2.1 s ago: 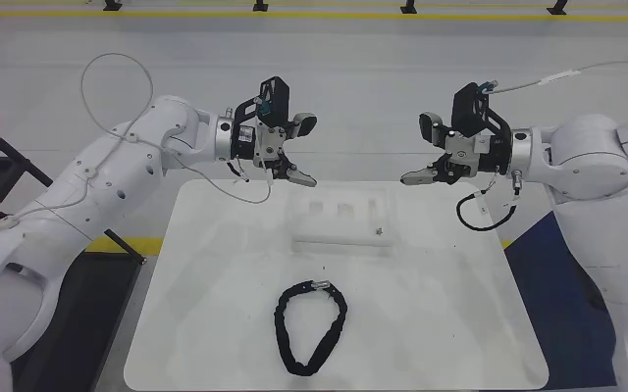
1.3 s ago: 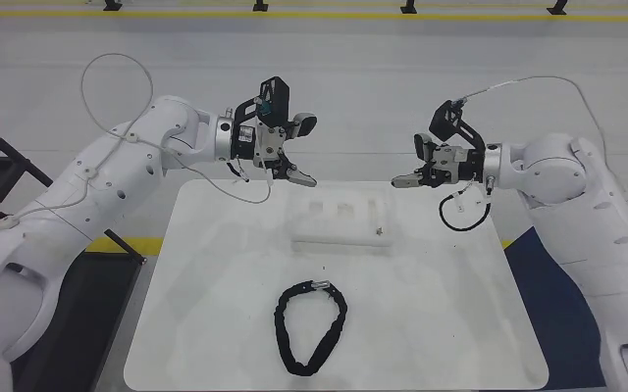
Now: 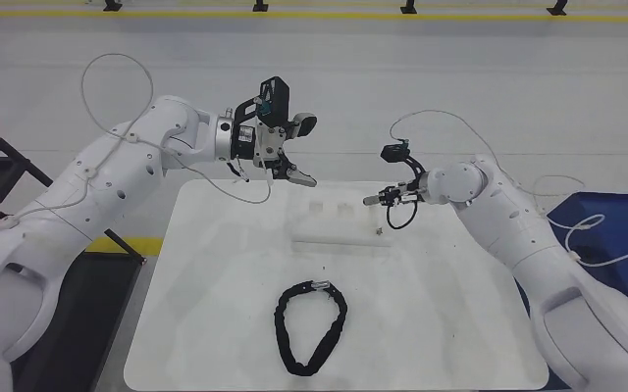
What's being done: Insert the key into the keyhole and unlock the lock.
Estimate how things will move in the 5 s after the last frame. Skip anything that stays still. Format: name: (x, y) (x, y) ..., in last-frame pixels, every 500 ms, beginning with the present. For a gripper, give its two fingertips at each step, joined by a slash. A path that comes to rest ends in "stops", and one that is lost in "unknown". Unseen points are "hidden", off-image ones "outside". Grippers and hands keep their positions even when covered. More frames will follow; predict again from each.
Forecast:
small silver key: (379, 231) (379, 231) (379, 231) (379, 231) (378, 231) (377, 231) (375, 229) (372, 225) (373, 220) (392, 214) (423, 209)
robot's right gripper: (363, 203)/(398, 195) (359, 212)/(400, 211) (359, 212)/(400, 211) (349, 227)/(394, 222) (357, 232)/(390, 229) (369, 233)/(383, 232) (371, 234)/(378, 234) (373, 231)/(374, 231) (373, 219)/(374, 219) (380, 219)/(381, 219) (425, 210)/(425, 210)

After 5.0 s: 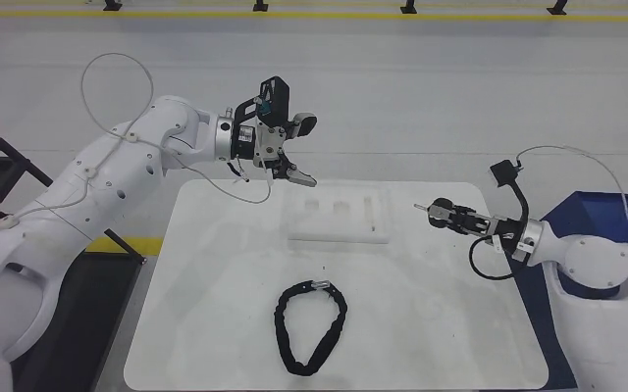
small silver key: (425, 209) (427, 207) (427, 207) (427, 207) (427, 207) (427, 207) (427, 207) (427, 207) (427, 207) (421, 213) (401, 236)
black sleeved chain lock: (310, 326) (310, 326) (310, 326) (310, 326) (310, 326) (310, 326) (310, 326) (310, 326) (310, 326) (318, 317) (327, 298)
robot's left gripper: (315, 120)/(315, 186) (315, 120)/(315, 186) (315, 160)/(314, 220) (312, 213)/(308, 267) (317, 254)/(311, 306) (317, 254)/(311, 305) (320, 256)/(314, 310) (323, 265)/(315, 318) (326, 276)/(322, 302) (333, 279)/(333, 280) (338, 260)/(338, 261)
robot's right gripper: (426, 210)/(426, 210) (428, 208)/(428, 208) (428, 208)/(428, 208) (428, 208)/(428, 208) (428, 208)/(428, 208) (428, 208)/(428, 208) (428, 208)/(428, 208) (428, 208)/(428, 208) (428, 208)/(428, 208) (428, 208)/(428, 208) (398, 242)/(398, 241)

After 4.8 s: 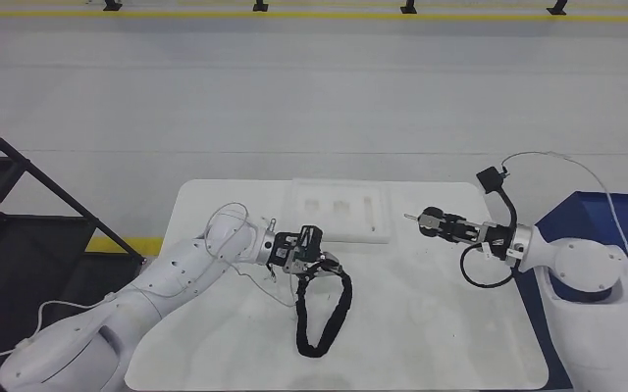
small silver key: (416, 219) (385, 256) (382, 255) (379, 257) (378, 261) (375, 261) (375, 259) (374, 257) (371, 257) (368, 256) (364, 253)
black sleeved chain lock: (323, 309) (331, 285) (335, 280) (336, 278) (346, 273) stops
robot's left gripper: (338, 268)/(338, 270) (344, 255)/(344, 257) (348, 254)/(348, 256) (349, 250)/(349, 252) (362, 249)/(361, 251) stops
robot's right gripper: (417, 219)/(417, 219) (385, 256)/(385, 256) (383, 255)/(383, 255) (377, 262)/(378, 262) (372, 265)/(372, 265) (374, 262)/(375, 262) (374, 259)/(375, 259) (375, 256)/(375, 256) (370, 258)/(370, 258) (366, 256)/(366, 256) (357, 253)/(367, 253)

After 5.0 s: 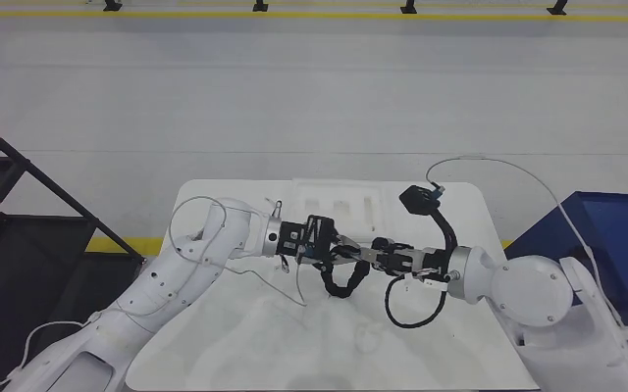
small silver key: (364, 253) (368, 244) (367, 229) (371, 229) (373, 236) (372, 241) (372, 247) hidden hidden hidden hidden
robot's left gripper: (362, 252)/(361, 254) (353, 242)/(353, 244) (355, 230)/(355, 232) (356, 235)/(356, 237) (361, 239)/(361, 240) (363, 242)/(363, 243) (363, 249)/(362, 251) (361, 253)/(361, 255) (362, 254)/(362, 256) stops
robot's right gripper: (357, 253)/(367, 253) (356, 272)/(396, 248) (363, 293)/(397, 246) (368, 294)/(400, 233) (357, 301)/(385, 230) (350, 302)/(377, 231) (370, 293)/(393, 224) (373, 268)/(383, 240) (374, 259)/(379, 245) (368, 260)/(375, 247) (370, 253)/(370, 252)

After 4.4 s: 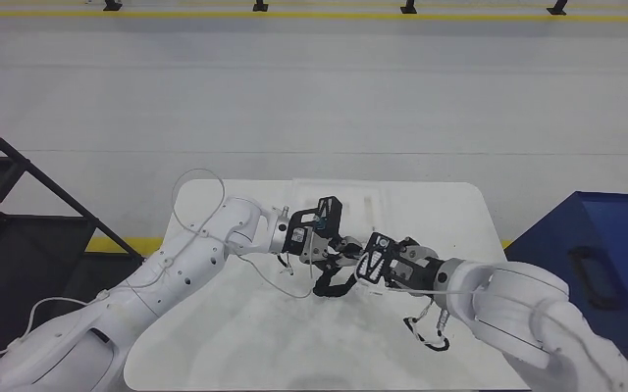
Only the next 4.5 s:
small silver key: hidden hidden hidden (363, 268) (367, 298) stops
black sleeved chain lock: (341, 273) (345, 278) (349, 283) (353, 287) (354, 297) stops
robot's left gripper: (363, 255)/(363, 257) (364, 258)/(364, 259) (359, 256)/(359, 257) (348, 270)/(348, 271) (352, 299)/(352, 300) (356, 258)/(356, 303) (338, 190)/(337, 245) (316, 138)/(319, 196) (301, 114)/(309, 171) (301, 115)/(309, 171)
robot's right gripper: (369, 262)/(375, 248) (370, 254)/(370, 253) (362, 268)/(381, 242) (369, 281)/(410, 228) (373, 279)/(414, 227) (367, 280)/(404, 228) (360, 262)/(388, 208) (374, 215)/(391, 158) (381, 190)/(393, 134) (381, 189)/(392, 133)

